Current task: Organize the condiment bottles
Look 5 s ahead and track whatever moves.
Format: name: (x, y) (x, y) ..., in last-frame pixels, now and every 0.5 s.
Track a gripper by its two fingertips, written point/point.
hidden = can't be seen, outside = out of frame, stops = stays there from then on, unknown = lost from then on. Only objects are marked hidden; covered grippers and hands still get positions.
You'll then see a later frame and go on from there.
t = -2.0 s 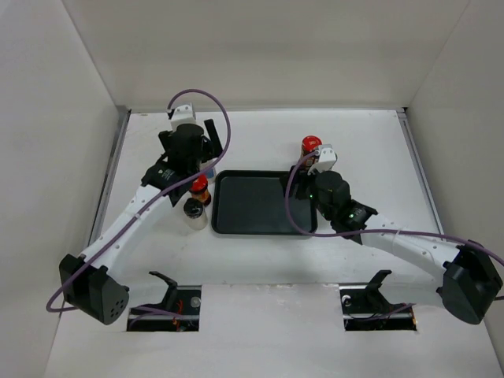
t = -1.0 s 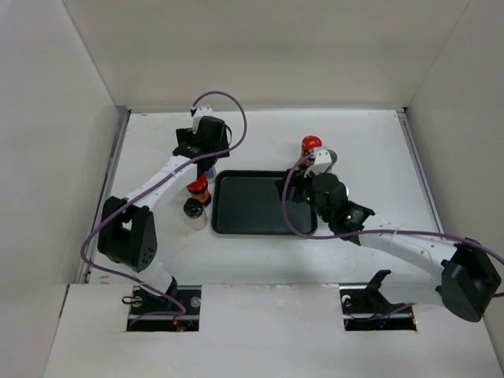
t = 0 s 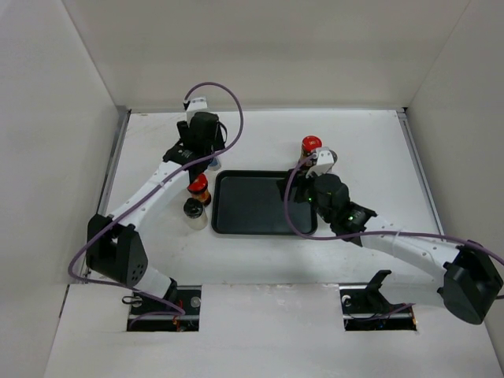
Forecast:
white shaker with blue label and silver cap: (212, 153) (236, 163) (235, 173) stops
red-lidded sauce jar: (310, 153) (310, 153) (310, 153) (310, 153) (310, 153) (309, 152) (300, 152) (266, 157) (261, 175) stops
robot's left gripper: (197, 141)/(214, 138) (226, 150)/(243, 149) (223, 160)/(246, 160) (212, 155)/(241, 151) (196, 184)/(220, 178) (194, 180)/(216, 174) (192, 179)/(214, 173) (188, 178)/(210, 172) stops
robot's right gripper: (278, 180)/(298, 176) (286, 176)/(306, 173) (289, 173)/(309, 172) (304, 156)/(320, 158) (300, 142)/(326, 142) (303, 147)/(321, 145) (301, 140)/(320, 138) (256, 154)/(276, 148) (253, 171)/(272, 165) (295, 145)/(314, 144) (316, 160)/(339, 161)

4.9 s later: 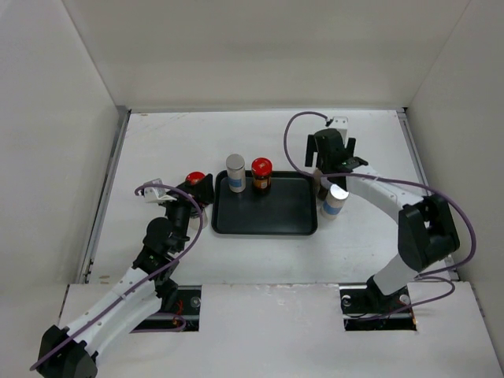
grinder with grey cap: (325, 166) (323, 165) (286, 172) (288, 179) (288, 179) (288, 179) (288, 179) hidden (288, 179) stops
white shaker with blue label and silver cap: (335, 201) (335, 201) (335, 201) (335, 201) (335, 201) (335, 201) (301, 195) (282, 202) stops
robot's right gripper: (315, 156)/(341, 158) (315, 154)/(334, 155) (280, 164)/(299, 161) (279, 173)/(302, 170) (320, 166)/(347, 170) (331, 191)/(349, 195) (300, 187)/(319, 186) (271, 197)/(293, 192) (313, 165)/(339, 170) (318, 181)/(338, 183) (307, 179)/(327, 180)

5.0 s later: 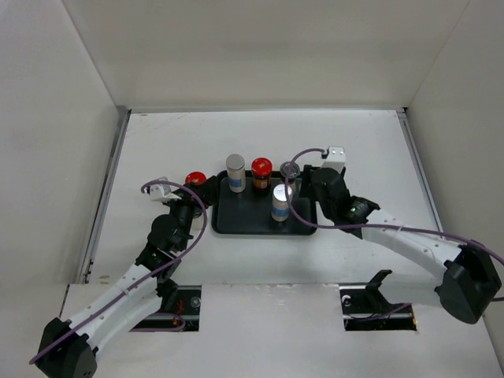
red-lidded sauce jar: (198, 189) (198, 189) (198, 189) (198, 189) (198, 189) (199, 182) (205, 164) (241, 191) (254, 201) stops
robot's left gripper: (192, 182)/(213, 176) (180, 181)/(204, 170) (171, 182)/(197, 169) (179, 177)/(205, 169) (187, 184)/(206, 180) (186, 173)/(205, 169) (193, 157)/(215, 154) (229, 181)/(250, 183) (244, 191)/(264, 194) (243, 193)/(266, 197) (203, 173)/(232, 169)
robot's right gripper: (304, 180)/(324, 181) (297, 206)/(316, 204) (297, 193)/(322, 193) (303, 193)/(329, 193) (299, 193)/(324, 192) (298, 193)/(323, 192) (298, 193)/(323, 193) (308, 189)/(333, 190) (308, 189)/(332, 191) (308, 189)/(333, 190) (311, 189)/(328, 190)

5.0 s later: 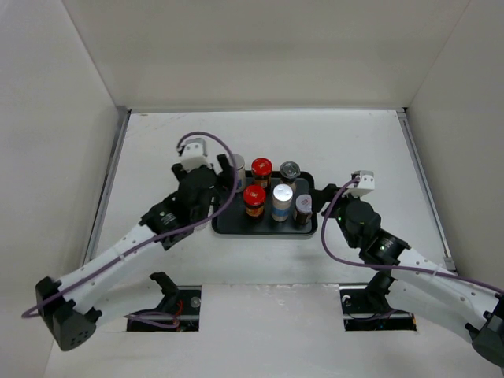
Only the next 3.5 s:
white bottle with black cap: (195, 213) (195, 213) (197, 213) hidden (229, 205) stops
robot's left gripper: (203, 173)/(232, 169) (176, 206)/(202, 197) (185, 207)/(201, 201) (195, 195)/(212, 191) (221, 193)/(238, 191) (216, 193)/(243, 190) (190, 180)/(219, 172) (187, 191)/(215, 183)
robot's right gripper: (311, 189)/(328, 190) (304, 192)/(325, 192) (304, 193)/(324, 193) (303, 193)/(324, 193) (303, 192)/(325, 193) (331, 186)/(333, 186) (355, 175)/(358, 177) (347, 167)/(364, 178)

